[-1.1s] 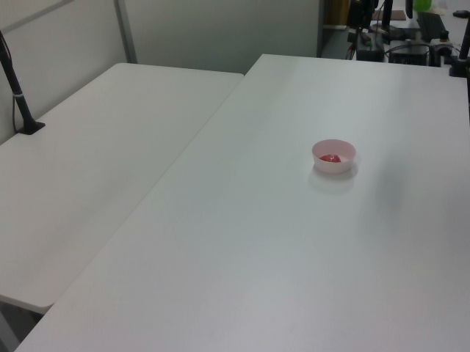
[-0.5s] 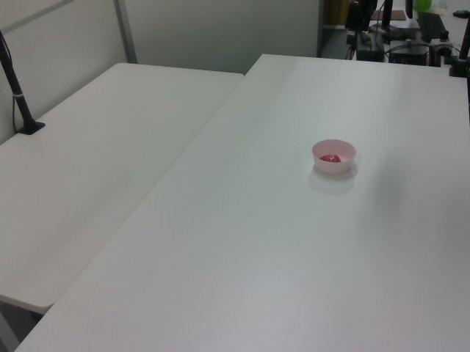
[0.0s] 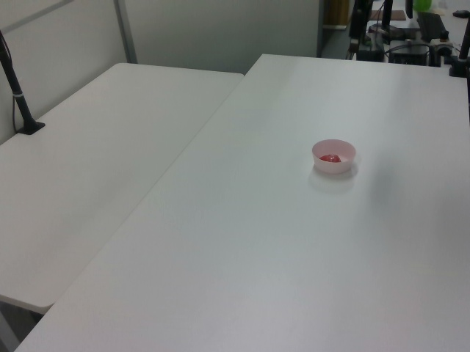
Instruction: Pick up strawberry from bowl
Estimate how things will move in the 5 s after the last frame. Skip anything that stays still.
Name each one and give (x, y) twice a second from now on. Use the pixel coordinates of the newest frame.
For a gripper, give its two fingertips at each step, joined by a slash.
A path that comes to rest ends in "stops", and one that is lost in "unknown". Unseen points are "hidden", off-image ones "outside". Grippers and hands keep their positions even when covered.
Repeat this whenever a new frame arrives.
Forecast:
red strawberry with green stem: (331, 161) (331, 161) (331, 161) (331, 161) (331, 161) (330, 162) (328, 157) (324, 147) (322, 156) (323, 180) (319, 173)
gripper: (360, 39)/(354, 53) (349, 78)/(354, 92) (334, 124)/(340, 139) (331, 144)/(336, 156) (332, 151)/(337, 162) (333, 157)/(336, 164) (333, 156)/(336, 163) (327, 141)/(331, 148) (324, 144)/(327, 151) (326, 174)/(329, 182) (321, 169)/(323, 177)

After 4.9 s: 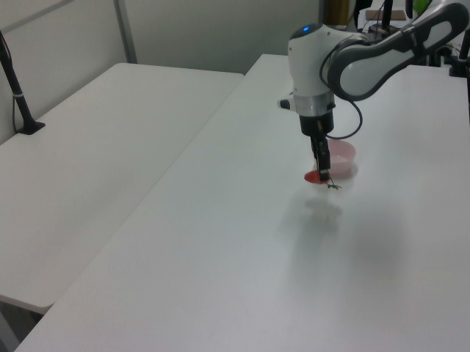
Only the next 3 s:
red strawberry with green stem: (319, 178) (315, 141) (332, 120) (330, 130) stops
gripper: (323, 173)/(325, 180) (318, 137)/(320, 144) (335, 116)/(338, 122) (332, 123)/(334, 127) (328, 109)/(331, 120) (339, 69)/(339, 79) (361, 39)/(351, 48)

